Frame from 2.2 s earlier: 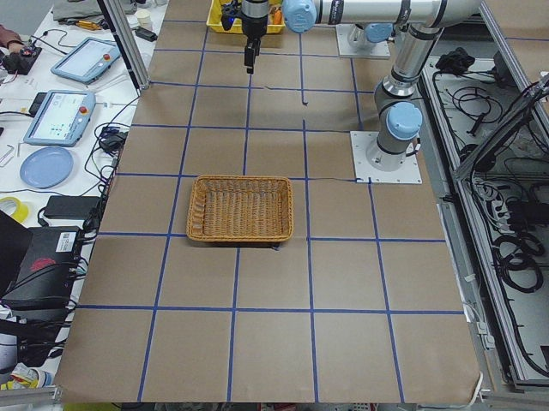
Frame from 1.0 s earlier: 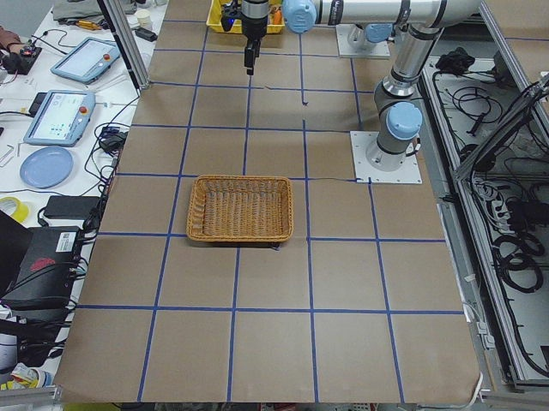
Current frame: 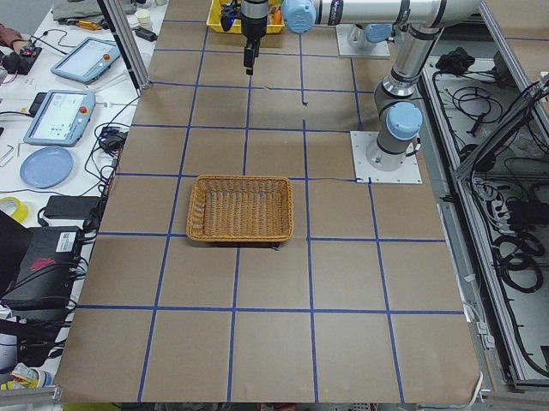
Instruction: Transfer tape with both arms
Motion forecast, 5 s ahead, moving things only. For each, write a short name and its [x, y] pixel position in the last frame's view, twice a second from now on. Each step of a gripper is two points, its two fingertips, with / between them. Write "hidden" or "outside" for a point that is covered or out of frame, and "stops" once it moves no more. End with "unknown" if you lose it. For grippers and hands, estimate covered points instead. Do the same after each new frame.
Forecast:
robot's right gripper: outside outside outside outside outside outside outside [252, 9]/[247, 3] [250, 5]/[248, 3] outside outside

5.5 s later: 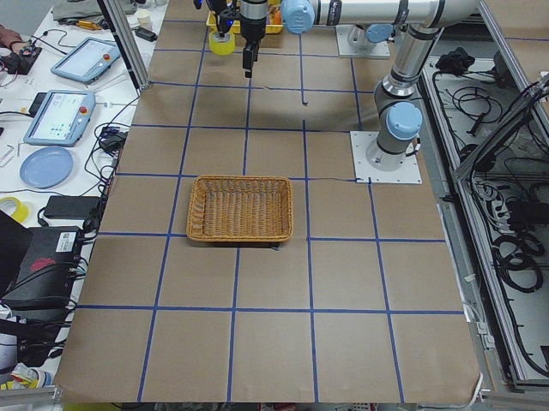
yellow tape roll: [222, 43] [230, 73] [230, 79] [229, 81] stops
robot's left gripper: [249, 78]/[254, 63] [248, 79]/[253, 64] [248, 79]/[253, 64] [247, 80]/[252, 65] [247, 80]/[252, 65] [248, 81]/[252, 65] [238, 91]/[239, 74] [223, 96]/[224, 78] [224, 90]/[226, 73] [230, 94]/[230, 77] [233, 98]/[231, 83]
robot's right gripper: [224, 37]/[224, 34] [233, 68]/[233, 65] [229, 74]/[230, 71] [231, 78]/[231, 72] [225, 68]/[227, 55] [230, 24]/[231, 12] outside outside stops

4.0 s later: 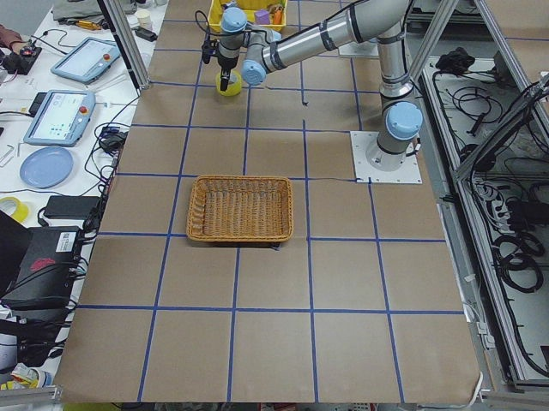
yellow tape roll: [229, 83] [229, 83] [229, 83] [228, 80] [229, 90] [232, 126] [236, 161] [239, 187] [242, 197] [244, 208] [244, 209]
robot's left gripper: [224, 90]/[226, 73] [230, 94]/[231, 78] [233, 98]/[231, 83] [232, 91]/[232, 87] [222, 88]/[222, 84] [209, 114]/[211, 110] [221, 173]/[222, 168] [236, 205]/[237, 200] [239, 217]/[240, 211] [238, 219]/[241, 196] [234, 162]/[231, 139]

